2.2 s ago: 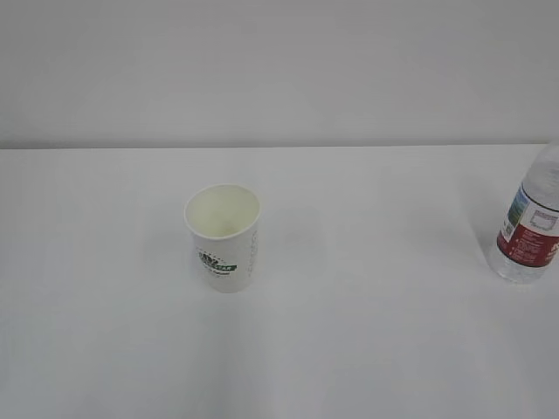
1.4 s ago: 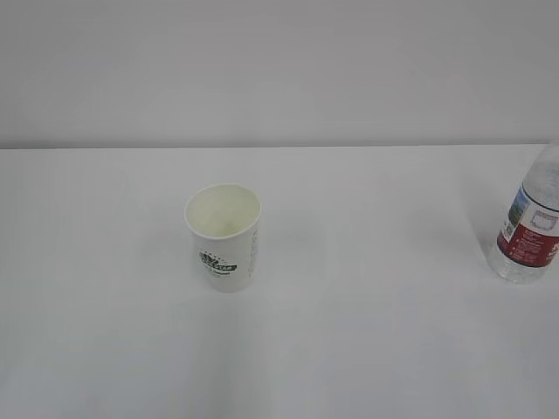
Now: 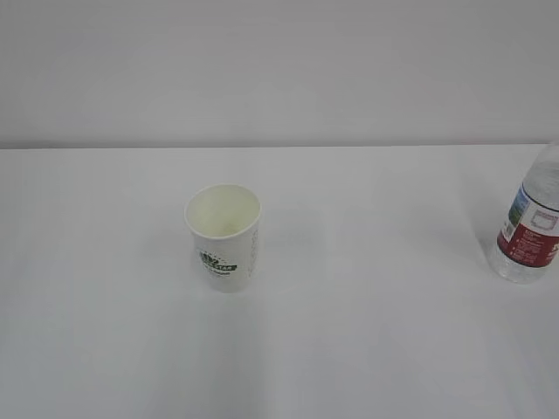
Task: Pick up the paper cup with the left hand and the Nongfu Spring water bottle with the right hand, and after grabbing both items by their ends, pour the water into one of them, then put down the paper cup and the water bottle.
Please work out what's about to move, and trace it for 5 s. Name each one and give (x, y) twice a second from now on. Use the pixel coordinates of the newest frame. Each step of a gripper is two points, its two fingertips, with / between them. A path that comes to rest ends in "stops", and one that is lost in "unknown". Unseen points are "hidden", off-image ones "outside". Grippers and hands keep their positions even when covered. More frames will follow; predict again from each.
robot's left gripper: outside outside outside outside outside outside outside outside outside outside/(37, 269) (11, 257)/(50, 279)
robot's right gripper: outside outside outside outside outside outside outside outside outside outside (552, 254)/outside

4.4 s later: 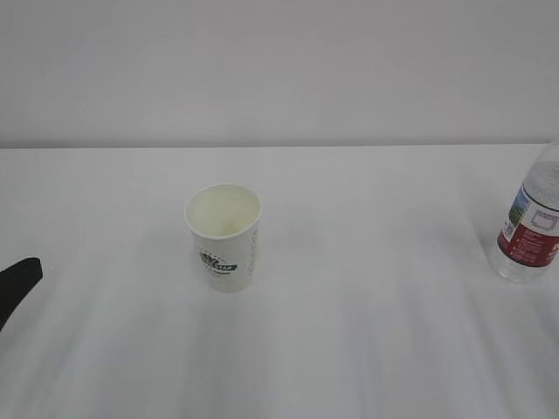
robot's left gripper: outside/(32, 265) (4, 254)/(44, 276) (30, 267)/(73, 298) (54, 300)/(94, 333) (68, 296)/(103, 333) stops
robot's right gripper: outside outside (528, 265)/outside (543, 254)/outside (536, 292)/outside (529, 264)/outside (510, 257)/outside (509, 231)/outside (496, 220)/(553, 215) (498, 216)/(543, 212) (485, 228)/(526, 220)

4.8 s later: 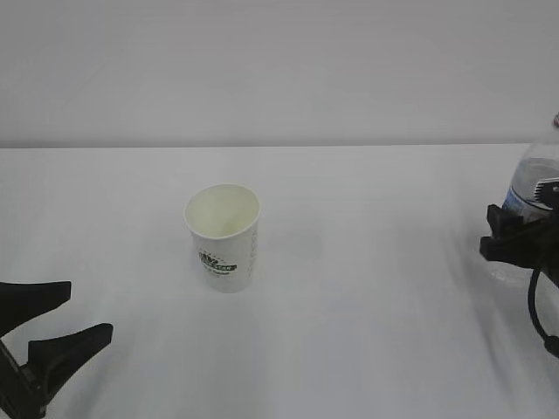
white paper cup: (224, 237) (224, 237) (224, 237) (224, 237) (224, 237) (224, 237) (224, 237) (224, 237) (227, 237) (233, 238) (239, 240)
robot's left gripper: (70, 296)/(104, 330) (69, 295)/(103, 329) (78, 276)/(116, 316) (84, 229)/(123, 266) (104, 218)/(139, 245) (132, 216)/(153, 240) (147, 224)/(160, 251) (162, 222)/(176, 259) (200, 230)/(221, 269) (216, 238)/(237, 275) (235, 242)/(254, 277)
robot's right gripper: (491, 220)/(533, 214) (492, 217)/(534, 207) (503, 214)/(548, 202) (496, 218)/(540, 205) (496, 219)/(539, 205) (495, 219)/(539, 205) (492, 221)/(535, 206) stops

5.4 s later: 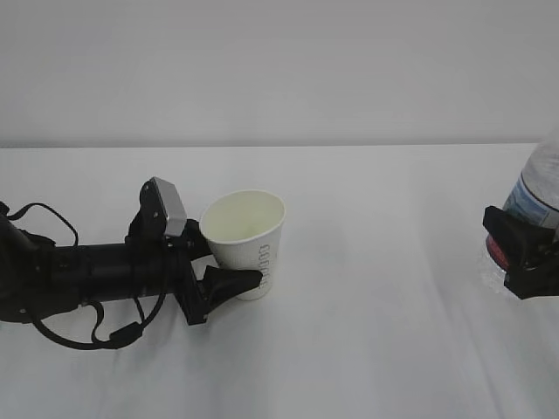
white paper cup: (245, 243) (223, 236) (202, 228) (177, 205) (181, 209) (236, 261) (264, 287) stops
clear water bottle with red label: (529, 211) (529, 211) (529, 211) (528, 211) (528, 212) (528, 212) (526, 212) (523, 208) (519, 203) (518, 189) (516, 174)
robot's left gripper: (238, 245)/(253, 274) (218, 230)/(230, 259) (202, 231)/(213, 262) (177, 211)/(192, 247) (186, 212)/(196, 252) (248, 274)/(253, 330) (267, 292)/(274, 353) (267, 288)/(274, 347) stops
robot's right gripper: (492, 222)/(535, 207) (492, 222)/(535, 207) (492, 222)/(535, 207) (489, 223)/(532, 208) (485, 227)/(528, 210) (484, 229)/(526, 212) (481, 231)/(523, 213) (476, 234)/(517, 215) (471, 228)/(511, 209) (469, 224)/(509, 204) (462, 211)/(501, 190)

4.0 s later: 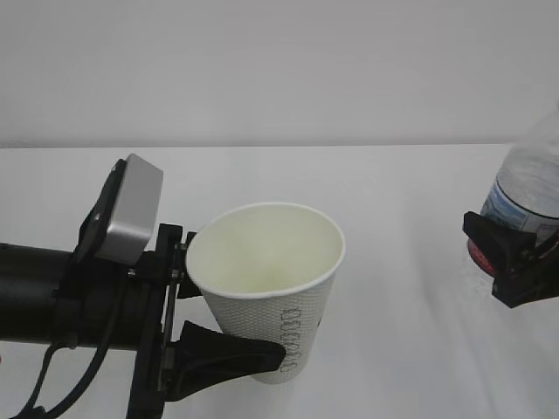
clear water bottle with red label: (519, 203) (518, 189) (516, 174) (520, 148) (529, 142) (533, 139) (506, 125) (479, 111) (435, 119) (380, 134) (328, 148)
robot's right gripper: (471, 228)/(511, 209) (469, 224)/(509, 204) (462, 211)/(501, 190) (470, 179)/(511, 155) (480, 177)/(522, 148) (485, 179)/(526, 148) (441, 175)/(479, 137) (427, 161)/(462, 118) (394, 187)/(423, 140) (355, 202)/(376, 151) (324, 200)/(337, 146)

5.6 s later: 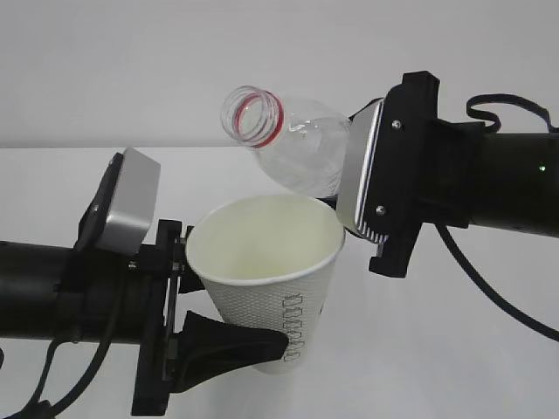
white paper cup: (266, 276) (263, 269) (263, 275) (243, 254) (235, 254) (234, 257) (234, 256) stops
clear water bottle with red label: (321, 151) (321, 150) (328, 140) (328, 131) (329, 126) (328, 121) (325, 126) (325, 125) (329, 117) (350, 108) (383, 92)
robot's left gripper: (266, 278)/(276, 333) (259, 274)/(272, 326) (259, 278)/(270, 332) (237, 250)/(248, 305) (234, 262)/(243, 318) (233, 261)/(242, 316) (234, 260)/(244, 315) (239, 260)/(247, 317) stops
robot's right gripper: (322, 199)/(330, 143) (330, 188)/(336, 132) (340, 174)/(348, 118) (339, 161)/(347, 105) (343, 156)/(351, 100) (340, 147)/(347, 89) (342, 146)/(345, 89) (341, 135)/(344, 77) (350, 129)/(354, 72) (372, 115)/(381, 58) (402, 105)/(414, 49)

